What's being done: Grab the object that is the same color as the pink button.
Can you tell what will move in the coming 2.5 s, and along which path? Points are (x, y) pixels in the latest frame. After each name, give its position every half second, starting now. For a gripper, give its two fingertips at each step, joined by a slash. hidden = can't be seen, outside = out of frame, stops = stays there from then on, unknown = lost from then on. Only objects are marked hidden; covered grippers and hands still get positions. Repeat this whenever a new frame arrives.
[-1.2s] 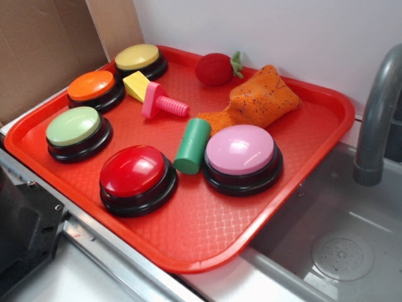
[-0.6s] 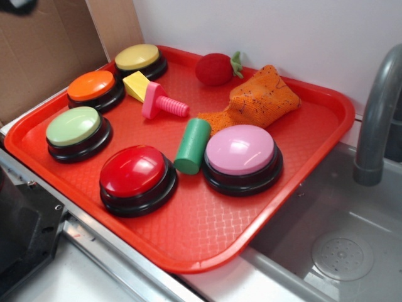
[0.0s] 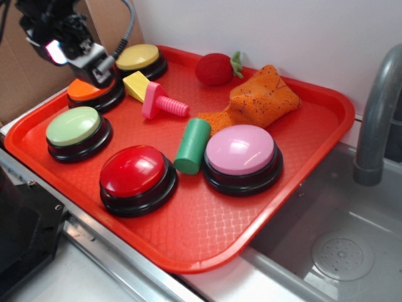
pink toy bolt: (162, 103) (162, 102) (162, 102) (162, 101) (160, 93) (156, 78)
robot's right gripper: (70, 62)/(103, 78) (105, 79)/(139, 93) (126, 100)/(160, 114) (142, 104)/(168, 116) (148, 107)/(163, 114) (134, 73)/(150, 78)

